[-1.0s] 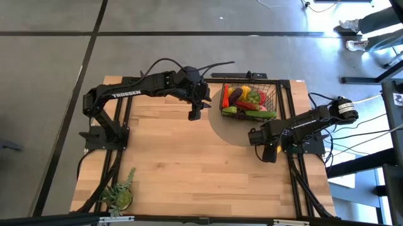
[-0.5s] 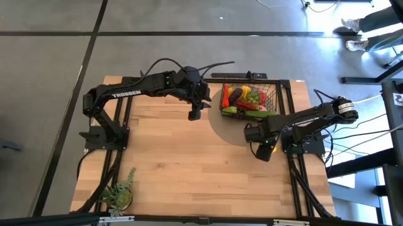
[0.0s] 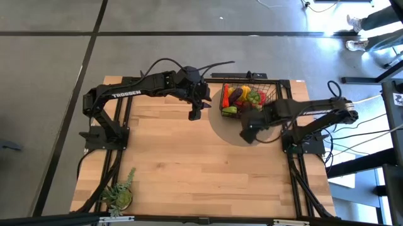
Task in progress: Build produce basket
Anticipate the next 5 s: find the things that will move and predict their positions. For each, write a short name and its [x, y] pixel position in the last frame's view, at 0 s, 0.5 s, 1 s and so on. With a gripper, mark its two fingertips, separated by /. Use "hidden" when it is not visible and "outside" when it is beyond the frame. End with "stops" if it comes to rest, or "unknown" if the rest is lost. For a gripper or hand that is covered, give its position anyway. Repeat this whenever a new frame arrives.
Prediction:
robot's left gripper: [212, 101]/[211, 106] [212, 100]/[211, 105] [212, 90]/[213, 95] [212, 88]/[212, 93] [208, 87]/[209, 92] [199, 95]/[200, 100] [188, 91]/[189, 92] [162, 95]/[162, 95] [141, 95]/[141, 95] [132, 96]/[132, 96] [139, 104]/[139, 104]
robot's right gripper: [248, 129]/[252, 125] [256, 92]/[262, 90] [261, 91]/[266, 89] [260, 91]/[269, 89] [255, 96]/[262, 92] [249, 98]/[250, 98] [246, 86]/[246, 86] [270, 89]/[270, 89] [295, 97]/[295, 97] [296, 104]/[296, 104] [283, 112]/[283, 112]

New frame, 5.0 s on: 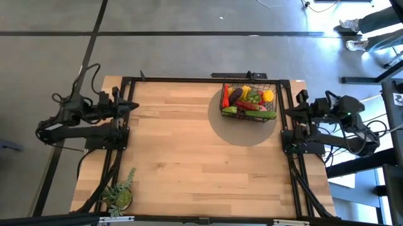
robot's left gripper: [139, 104]/[139, 104] [143, 108]/[143, 108] [154, 114]/[154, 114] [158, 119]/[158, 119] [159, 122]/[159, 122] stops
robot's right gripper: [283, 112]/[283, 112] [283, 113]/[283, 113] [269, 116]/[269, 116] [260, 122]/[260, 122] [255, 129]/[255, 129] stops

